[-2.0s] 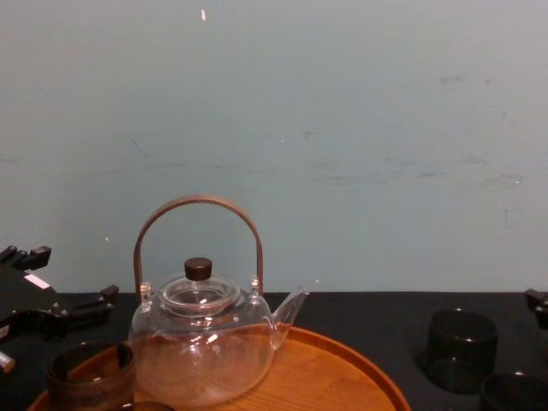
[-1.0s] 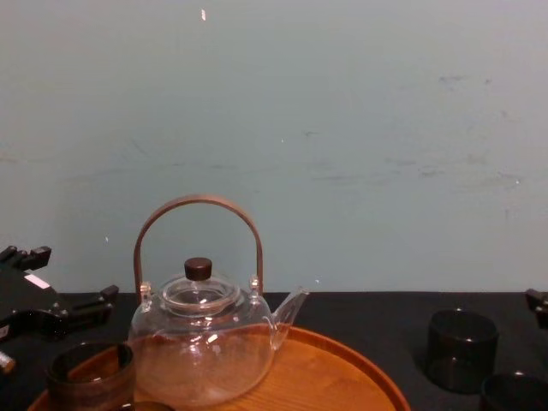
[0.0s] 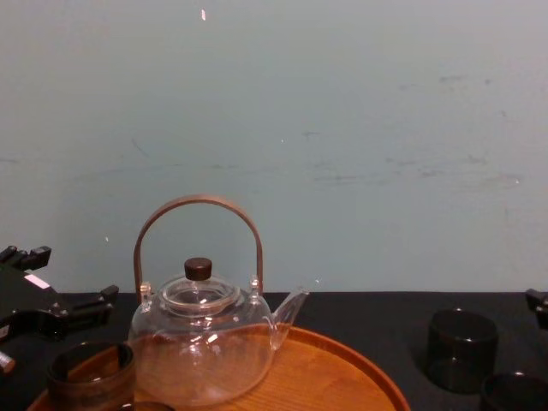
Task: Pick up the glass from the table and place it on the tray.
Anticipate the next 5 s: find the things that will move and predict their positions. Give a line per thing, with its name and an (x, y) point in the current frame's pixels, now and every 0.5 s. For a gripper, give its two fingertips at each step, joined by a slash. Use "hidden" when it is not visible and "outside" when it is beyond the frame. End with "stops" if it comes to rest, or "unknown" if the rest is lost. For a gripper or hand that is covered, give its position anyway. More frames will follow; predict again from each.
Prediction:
right gripper: (529, 298)/(546, 271) (528, 299)/(546, 271) (534, 318)/(546, 289) (531, 366)/(546, 334) (532, 409)/(546, 374) outside outside outside (478, 409)/(527, 391) stops

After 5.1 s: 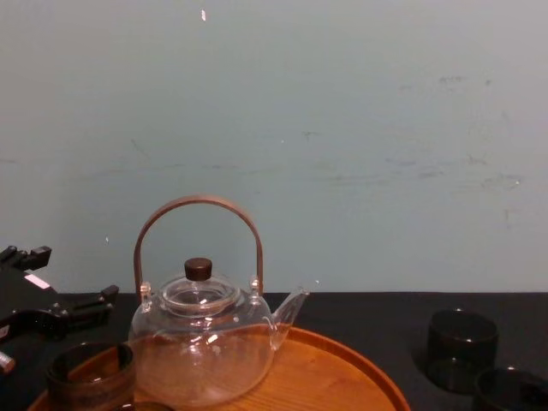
dark tinted glass: (510, 402) (495, 390) (457, 383) (382, 392) (317, 405) (286, 408) (276, 409) stops
right gripper: (476, 409)/(525, 391) (455, 403)/(507, 369) (412, 402)/(465, 357) (338, 408)/(388, 369) (276, 409)/(327, 387) (246, 409)/(296, 398) (237, 409)/(286, 409) (235, 409)/(284, 409) (229, 409)/(286, 409) (275, 393)/(334, 377) (335, 370)/(392, 335)

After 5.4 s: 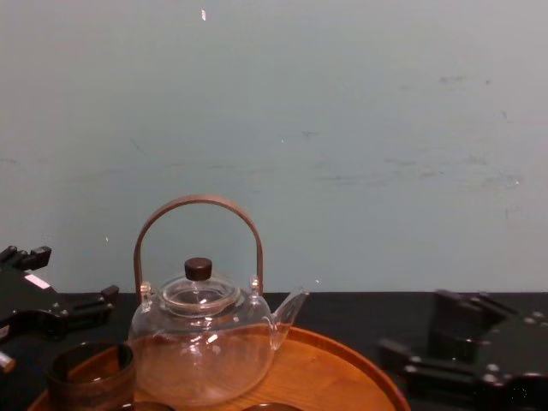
dark tinted glass: (462, 351) (462, 351) (462, 351) (462, 351) (462, 351) (462, 351) (462, 350) (463, 348) (453, 346) (428, 339) (402, 332)
right gripper: (383, 352)/(439, 301) (479, 368)/(517, 330) (497, 369)/(543, 339) (469, 352)/(526, 328) (468, 345)/(523, 323) (452, 340)/(505, 319) (436, 339)/(484, 318) (431, 341)/(474, 319) (421, 338)/(465, 316) (396, 332)/(441, 309) (371, 326)/(417, 302)

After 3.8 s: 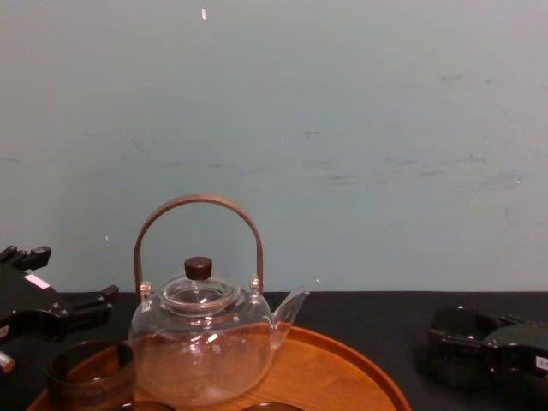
dark tinted glass: (463, 348) (438, 342) (412, 335) (377, 334) (346, 350) (322, 363) (322, 367) (321, 370) stops
right gripper: (431, 341)/(474, 319) (406, 335)/(451, 312) (381, 329)/(427, 305) (345, 329)/(392, 303) (314, 345)/(361, 317) (290, 356)/(337, 328) (290, 352)/(340, 321) (291, 348)/(342, 315) (299, 332)/(351, 299) (368, 293)/(419, 265) (461, 292)/(513, 268)

